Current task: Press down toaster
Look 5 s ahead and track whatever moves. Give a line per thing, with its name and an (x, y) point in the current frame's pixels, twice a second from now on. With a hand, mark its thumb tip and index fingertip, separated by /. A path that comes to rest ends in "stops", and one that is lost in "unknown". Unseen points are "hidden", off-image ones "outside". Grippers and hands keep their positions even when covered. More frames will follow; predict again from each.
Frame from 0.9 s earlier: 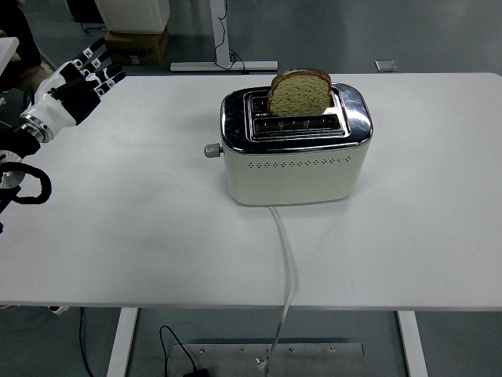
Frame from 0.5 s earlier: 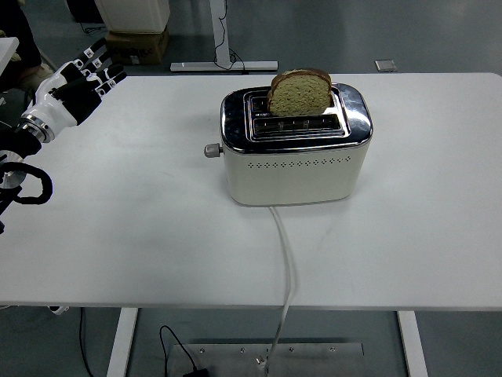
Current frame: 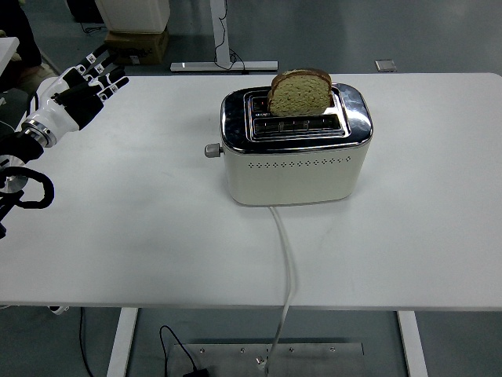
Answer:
five-fingered robot hand: (123, 72)/(107, 46) (123, 72)/(107, 46) (124, 71)/(108, 43) (130, 57)/(117, 21) (147, 99)/(155, 36) (144, 164)/(178, 97) (145, 196)/(186, 134) (149, 201)/(189, 143) (161, 198)/(199, 141) (175, 203)/(213, 147) (178, 208)/(216, 153)

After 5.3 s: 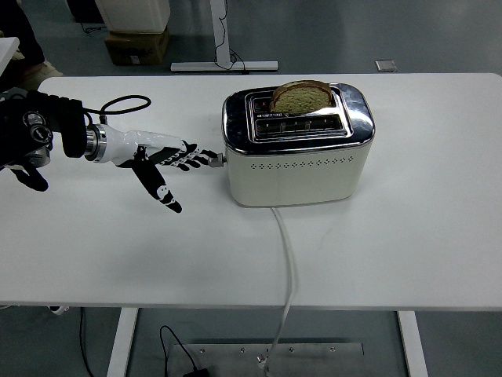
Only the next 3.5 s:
slice of bread: (300, 108) (300, 118) (299, 98) stops
five-fingered robot hand: (180, 211)/(217, 156) (181, 217)/(214, 163) (180, 227)/(211, 175) (155, 177)/(184, 120) (161, 82)/(184, 13) (159, 6)/(154, 0) (126, 0)/(105, 0) (107, 33)/(87, 11)

